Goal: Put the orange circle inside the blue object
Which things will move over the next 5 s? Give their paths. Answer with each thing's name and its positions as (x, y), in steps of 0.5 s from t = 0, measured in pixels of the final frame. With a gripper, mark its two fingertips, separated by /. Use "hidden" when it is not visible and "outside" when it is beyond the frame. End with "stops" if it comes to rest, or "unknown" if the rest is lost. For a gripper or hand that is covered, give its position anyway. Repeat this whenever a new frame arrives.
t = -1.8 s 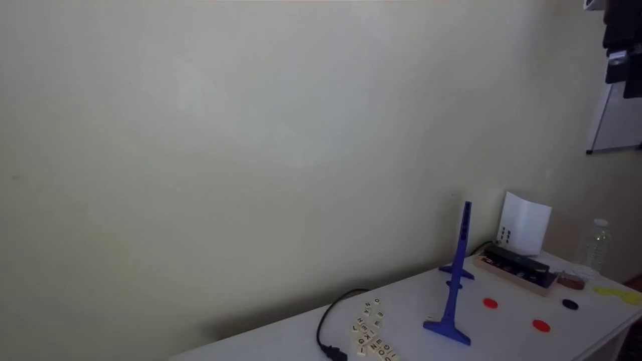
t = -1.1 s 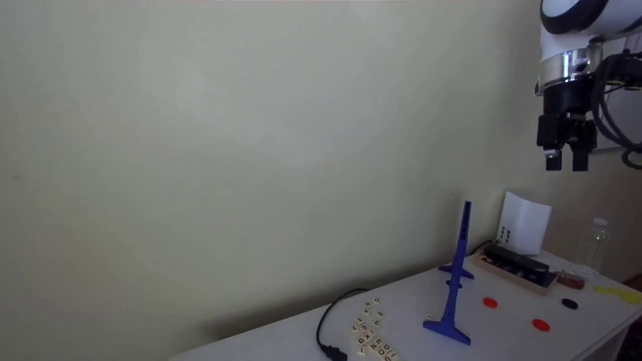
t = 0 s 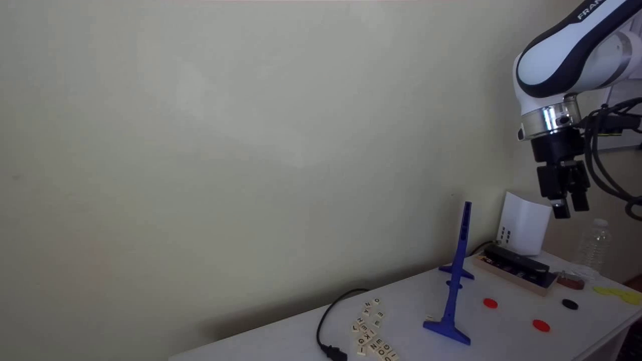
gripper: (583, 210)/(564, 217) (572, 243)/(560, 252) (558, 270)/(548, 282) (551, 286)/(541, 298) (550, 285)/(541, 297) (550, 286)/(541, 298) (551, 292)/(544, 306) (549, 294)/(541, 309) (542, 296)/(532, 310) (536, 303)/(525, 317) (537, 306)/(527, 322)

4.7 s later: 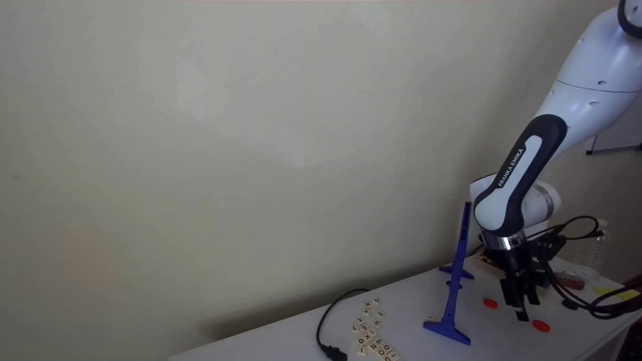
gripper: (535, 304)/(524, 319) (539, 307)/(530, 323) (539, 306)/(531, 322) (544, 305)/(534, 322) (549, 307)/(539, 323) (548, 312)/(539, 326) stops

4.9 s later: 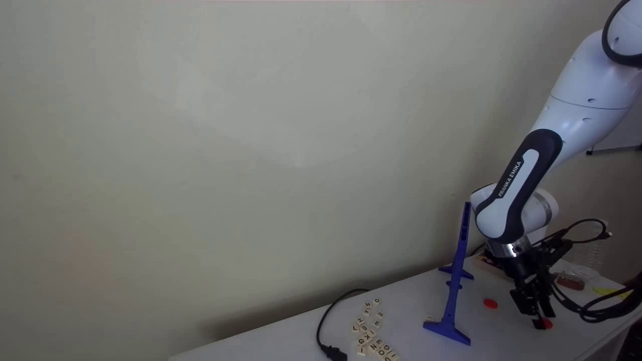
orange disc: (544, 324) (544, 324) (544, 323) (545, 323) (545, 322) (545, 322) (546, 322) (546, 320) (546, 316) (547, 309) (540, 297)
gripper: (551, 316)/(542, 327) (550, 316)/(543, 326) (550, 316)/(543, 325) (550, 316)/(544, 324) (550, 317)/(544, 324) (550, 316)/(543, 324) (549, 316)/(543, 323) (548, 316)/(543, 322) (549, 311)/(544, 316) (550, 307)/(547, 313) (541, 295)/(538, 301)

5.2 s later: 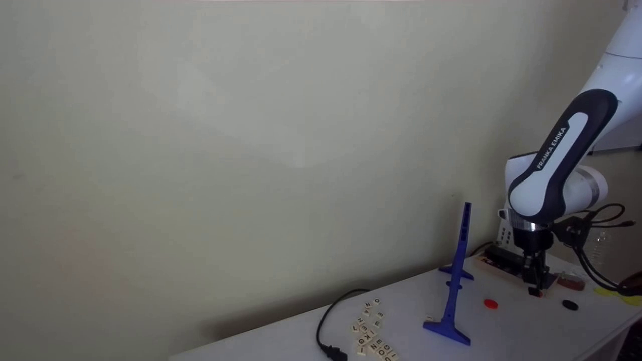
orange disc: (537, 292) (521, 276) (505, 260) (490, 245) (487, 234) (488, 225) (488, 218) (487, 211) (486, 206) (482, 206) (480, 205)
gripper: (537, 288)/(534, 294) (526, 269)/(524, 276) (512, 256)/(512, 263) (491, 243)/(491, 249) (487, 232)/(487, 238) (489, 225)/(488, 230) (489, 219)/(489, 224) (488, 209)/(487, 214) (486, 205)/(486, 211) (481, 206)/(481, 211) (479, 204)/(479, 208)

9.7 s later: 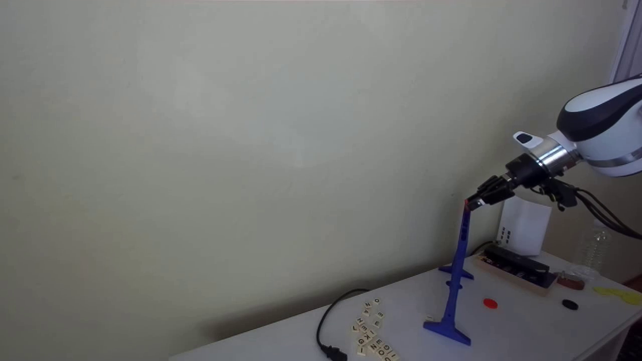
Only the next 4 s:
gripper: (468, 205)/(469, 209) (468, 205)/(469, 209) (468, 204)/(471, 211) (470, 202)/(475, 211) (469, 202)/(473, 209) (474, 200)/(473, 202) (489, 199)/(480, 200) (510, 203)/(495, 205) (536, 222)/(520, 227)

